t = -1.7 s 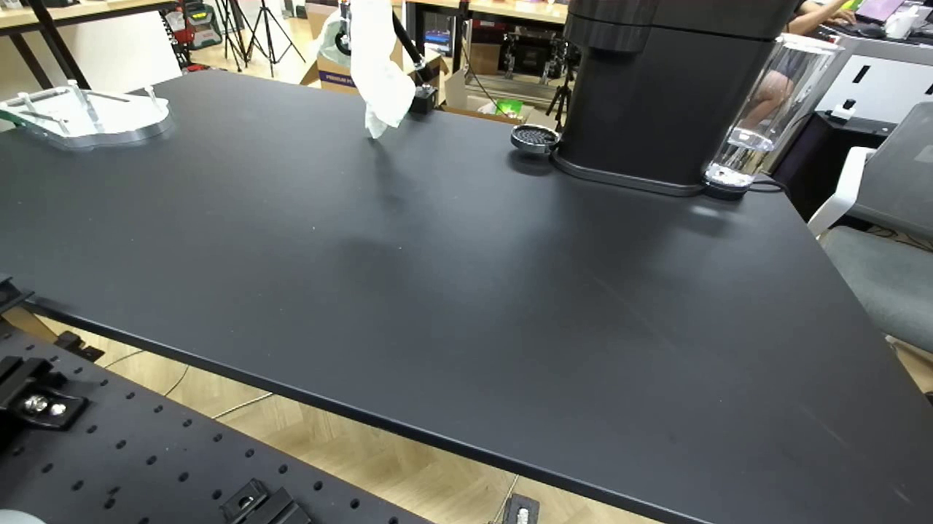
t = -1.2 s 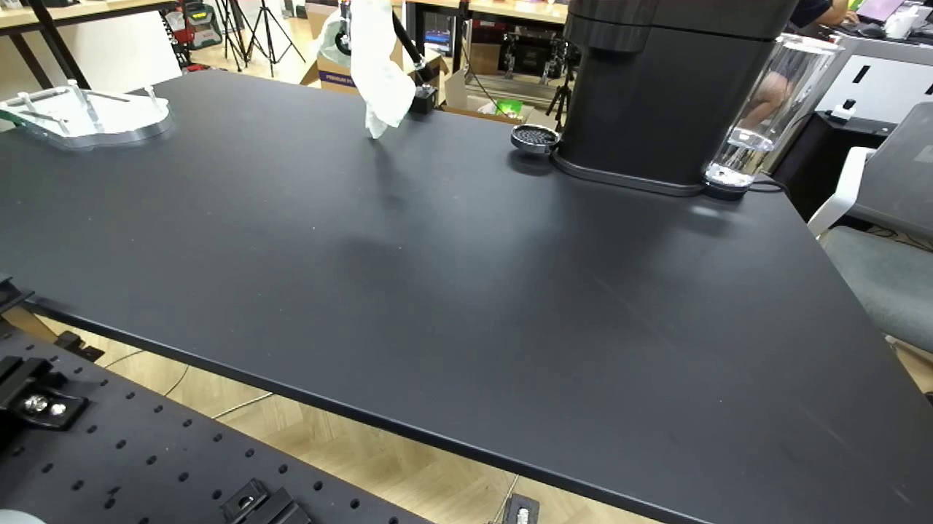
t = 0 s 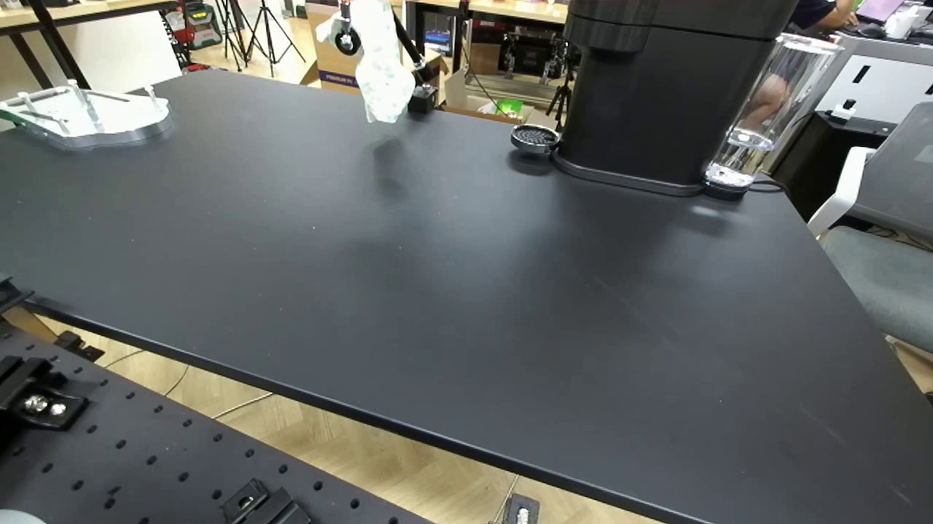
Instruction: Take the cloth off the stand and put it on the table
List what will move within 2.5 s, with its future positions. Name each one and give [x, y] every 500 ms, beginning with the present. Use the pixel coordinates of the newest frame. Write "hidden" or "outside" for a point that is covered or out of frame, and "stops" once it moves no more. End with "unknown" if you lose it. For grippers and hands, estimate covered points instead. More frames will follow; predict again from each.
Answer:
white cloth: [378, 58] [383, 47] [392, 51] [398, 106] [405, 161] [410, 205]

